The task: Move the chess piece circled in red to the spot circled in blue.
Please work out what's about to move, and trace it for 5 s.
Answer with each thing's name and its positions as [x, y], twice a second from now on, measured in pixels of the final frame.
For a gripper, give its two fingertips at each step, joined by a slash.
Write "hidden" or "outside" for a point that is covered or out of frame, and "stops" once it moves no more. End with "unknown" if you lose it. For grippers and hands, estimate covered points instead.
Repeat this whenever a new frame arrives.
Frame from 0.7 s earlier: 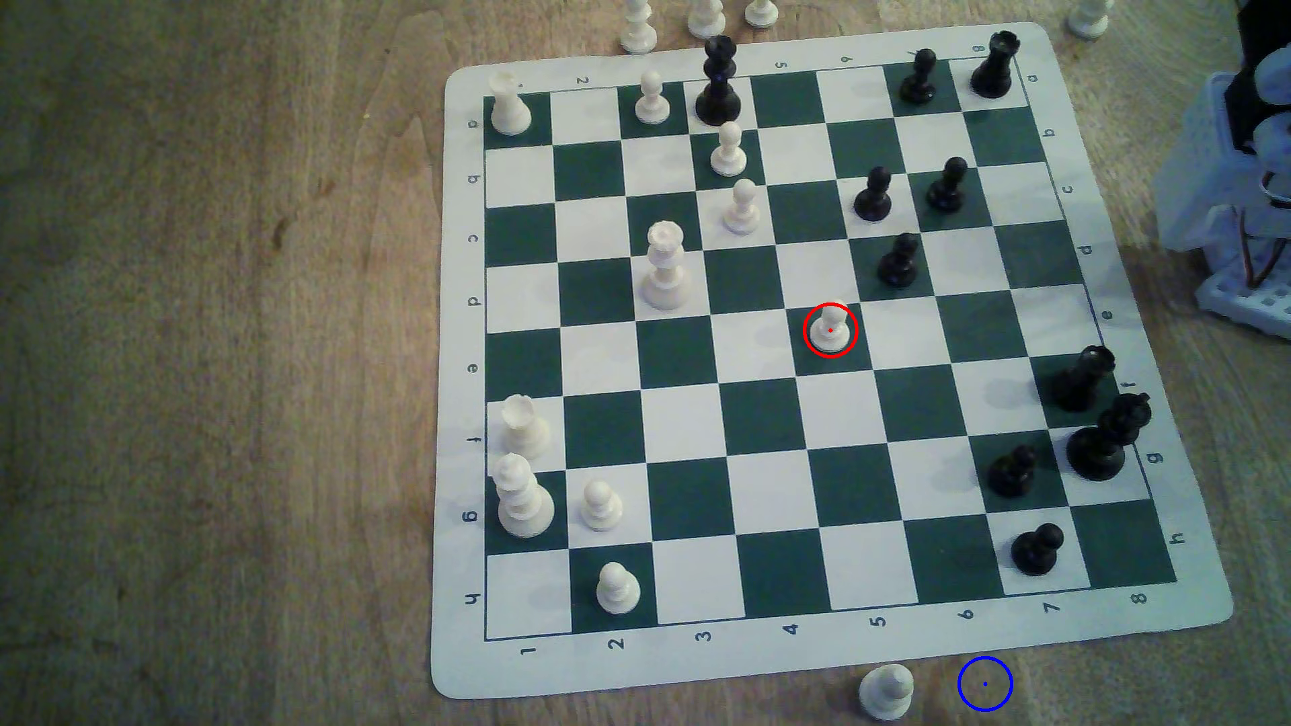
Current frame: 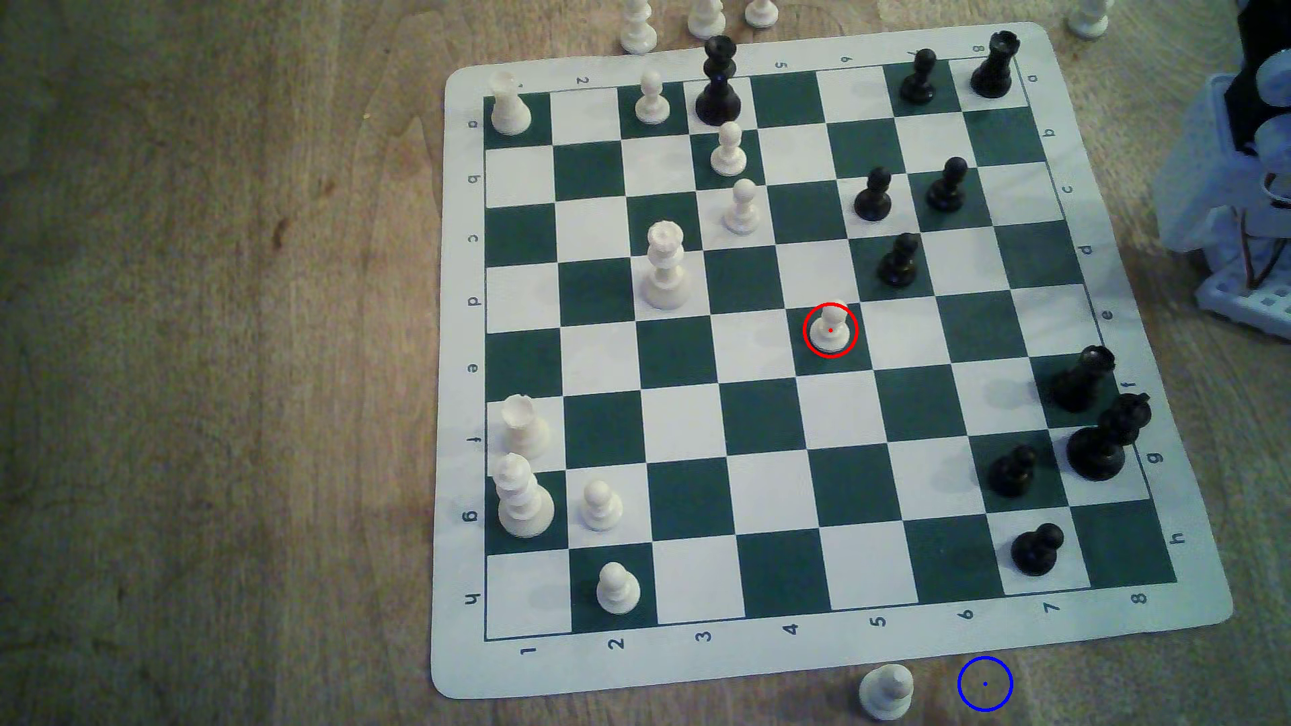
gripper: outside outside outside [931, 202]/[916, 167] [899, 308]/[879, 259] [879, 297]/[864, 250] [858, 313]/[844, 268] [826, 332]/[815, 288] [825, 354]/[814, 315] [829, 356]/[826, 345] [834, 358]/[831, 347]

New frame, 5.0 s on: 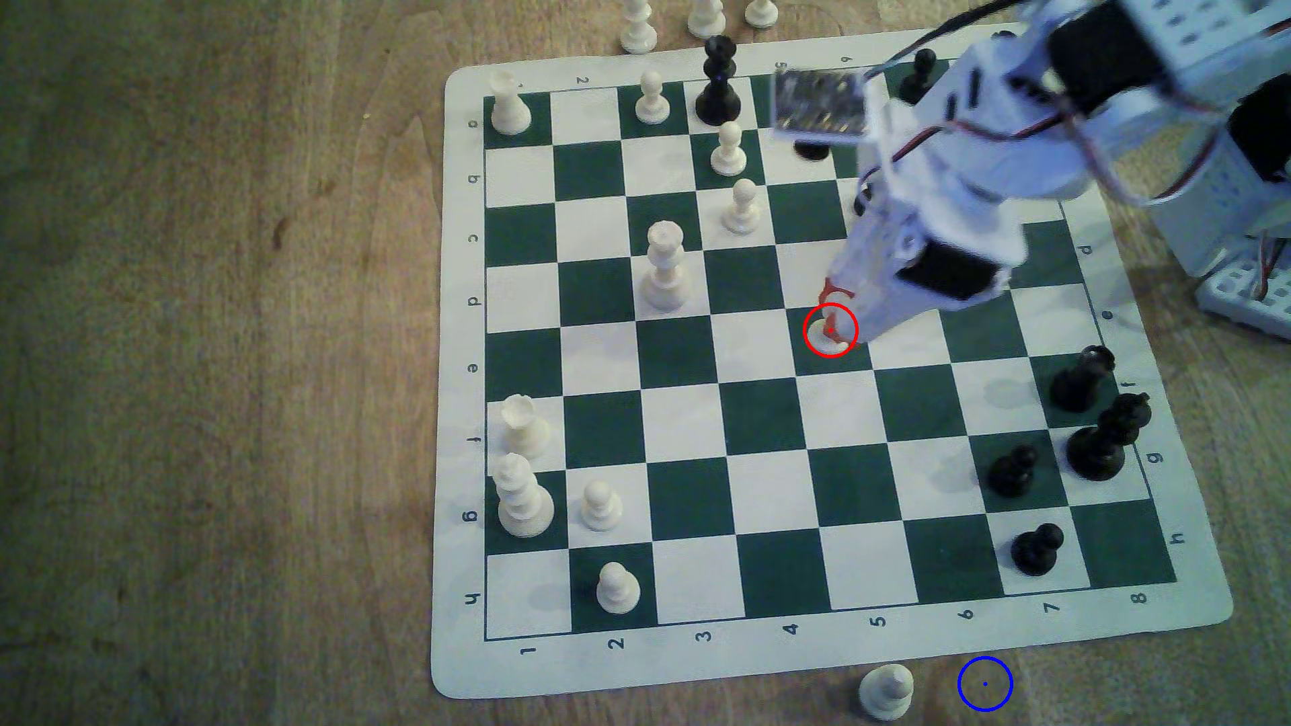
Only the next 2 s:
white pawn: [831, 325] [960, 530] [1021, 662] [992, 678] [984, 682]
gripper: [834, 358]/[831, 347] [1080, 530]/[1068, 518] [1072, 703]/[1058, 691] [1062, 706]/[1049, 695] [1021, 710]/[1009, 699]

